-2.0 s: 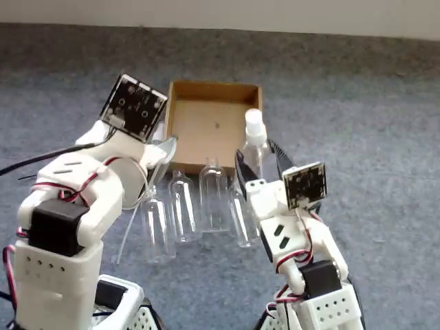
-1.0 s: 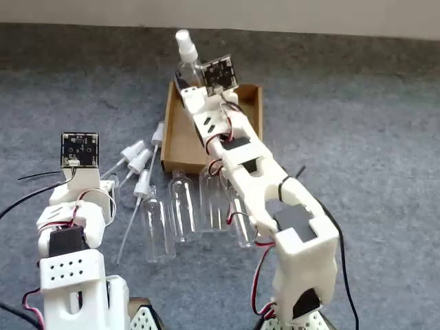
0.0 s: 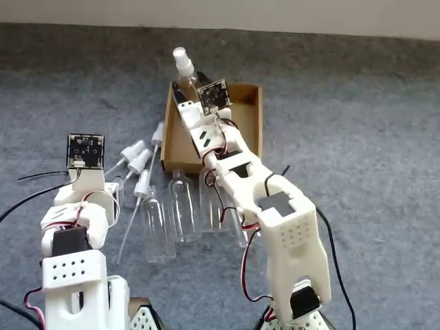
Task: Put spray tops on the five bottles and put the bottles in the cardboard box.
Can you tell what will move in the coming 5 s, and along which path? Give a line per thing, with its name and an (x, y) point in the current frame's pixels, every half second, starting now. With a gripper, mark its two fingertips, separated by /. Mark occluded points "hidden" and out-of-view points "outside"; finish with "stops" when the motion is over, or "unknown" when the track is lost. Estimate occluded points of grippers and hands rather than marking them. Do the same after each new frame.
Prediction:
clear plastic bottle: (243, 213) (243, 213) (243, 213) (243, 213) (243, 213) (243, 213) (243, 213) (243, 213) (243, 213) (252, 209) (302, 204)
right gripper: (173, 82)/(198, 72) (171, 79)/(199, 68) (171, 78)/(204, 70) (171, 73)/(205, 66) (169, 60)/(203, 55) (170, 75)/(204, 67) (191, 145)/(223, 133) (223, 192)/(252, 180) (230, 211)/(257, 200) (243, 217)/(267, 208) (292, 215)/(317, 211)

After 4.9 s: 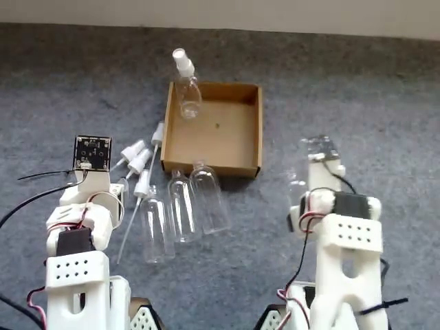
clear plastic bottle: (300, 205) (313, 201) (325, 195) (330, 200) (330, 203) (330, 203) (331, 204) (329, 200) (323, 192) (318, 183) (294, 194)
left gripper: (113, 181)/(124, 178) (113, 181)/(124, 178) (116, 182)/(127, 180) (117, 182)/(128, 180) (117, 182)/(128, 180) (117, 182)/(128, 180) (117, 182)/(128, 180) (114, 174)/(125, 173) (108, 161)/(120, 161) (103, 148)/(115, 149) (115, 146)/(131, 153)
right gripper: (289, 217)/(315, 212) (302, 209)/(327, 210) (313, 195)/(338, 197) (315, 189)/(342, 194) (312, 190)/(342, 195) (316, 190)/(344, 195) (318, 194)/(345, 198) (315, 188)/(342, 191) (309, 176)/(337, 177) (303, 165)/(332, 162) (277, 182)/(307, 176)

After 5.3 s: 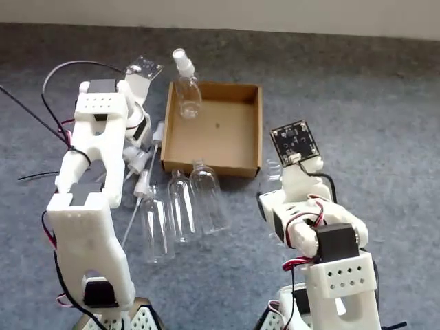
clear plastic bottle: (278, 201) (277, 203) (276, 205) (255, 193) (214, 170) (211, 179) (212, 180) (213, 181) stops
white spray top with tube: (122, 161) (111, 156) (100, 152) (82, 140) (76, 116) (143, 95) (175, 88) (207, 81) (233, 88) (227, 121) (222, 147)
white spray top with tube: (129, 177) (125, 173) (122, 169) (121, 171) (125, 179) (125, 179) hidden hidden hidden hidden hidden
left gripper: (124, 146)/(142, 157) (113, 142)/(128, 151) (102, 137)/(114, 145) (84, 117)/(97, 121) (78, 77)/(98, 77) (145, 55)/(177, 63) (178, 46)/(208, 56) (211, 38)/(240, 48) (236, 48)/(261, 60) (229, 93)/(252, 103) (224, 127)/(246, 136)
right gripper: (260, 195)/(290, 187) (259, 196)/(289, 188) (258, 198)/(289, 190) (236, 188)/(268, 177) (194, 167)/(227, 150) (193, 175)/(226, 156) (194, 176)/(227, 156) (195, 177)/(228, 157) (196, 178)/(229, 157) stops

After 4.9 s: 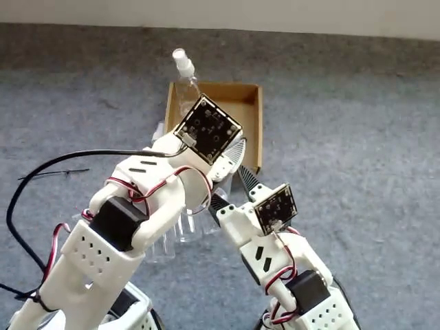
clear plastic bottle: (216, 182) (217, 181) (217, 181) (216, 181) (217, 177) (221, 165) (225, 153) (201, 117) (190, 113) stops
white spray top with tube: (222, 148) (223, 140) (222, 141) (219, 152) (221, 149) (225, 140) (228, 131) (201, 93) (189, 91) stops
left gripper: (224, 129)/(245, 138) (223, 114)/(246, 126) (213, 103)/(246, 119) (195, 105)/(239, 123) (171, 113)/(211, 126) (128, 127)/(162, 133) (86, 141)/(112, 139) (90, 152)/(115, 148) stops
right gripper: (199, 180)/(231, 157) (199, 180)/(232, 158) (199, 181)/(232, 158) (199, 179)/(231, 157) (199, 173)/(232, 153) (203, 160)/(237, 142) (207, 148)/(242, 132) (183, 112)/(216, 99) (174, 104)/(205, 93) stops

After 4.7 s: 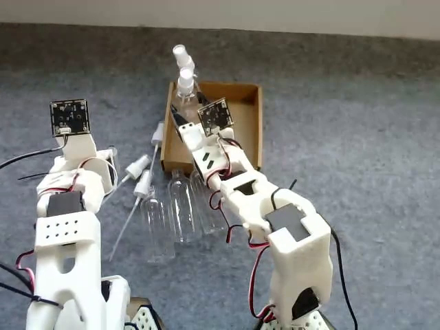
clear plastic bottle: (209, 199) (209, 199) (209, 199) (209, 199) (209, 199) (209, 199) (209, 199) (214, 198) (225, 196) (236, 195) (282, 198)
white spray top with tube: (186, 94) (190, 93) (189, 99) (188, 105) stops
right gripper: (171, 105)/(199, 92) (174, 105)/(204, 92) (172, 107)/(204, 92) (170, 109)/(205, 92) (169, 104)/(205, 86) (173, 100)/(209, 83) (188, 147)/(221, 131) (204, 195)/(235, 180) (215, 200)/(244, 186) (226, 205)/(253, 192) (270, 211)/(296, 205)

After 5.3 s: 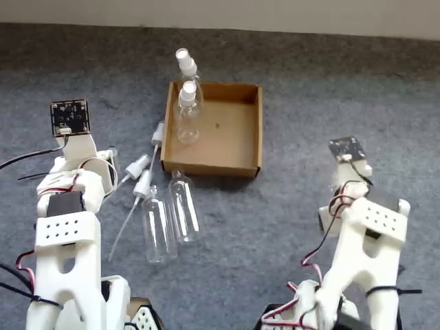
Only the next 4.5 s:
white spray top with tube: (125, 179) (125, 179) (125, 179) (125, 179) (125, 179) (125, 179) (125, 179) (125, 179) (100, 170) (71, 157)
left gripper: (89, 151)/(113, 147) (89, 151)/(113, 147) (89, 151)/(113, 147) (89, 152)/(114, 148) (90, 153)/(115, 151) (93, 153)/(118, 153) (102, 154)/(127, 161) (118, 160)/(140, 172) (105, 148)/(119, 156) (77, 126)/(89, 131)
right gripper: (326, 216)/(353, 219) (327, 212)/(354, 216) (326, 207)/(353, 212) (322, 203)/(351, 207) (320, 199)/(352, 204) (307, 194)/(339, 195) (277, 186)/(306, 179) (257, 197)/(282, 187) (252, 196)/(277, 186) (252, 191)/(276, 181)

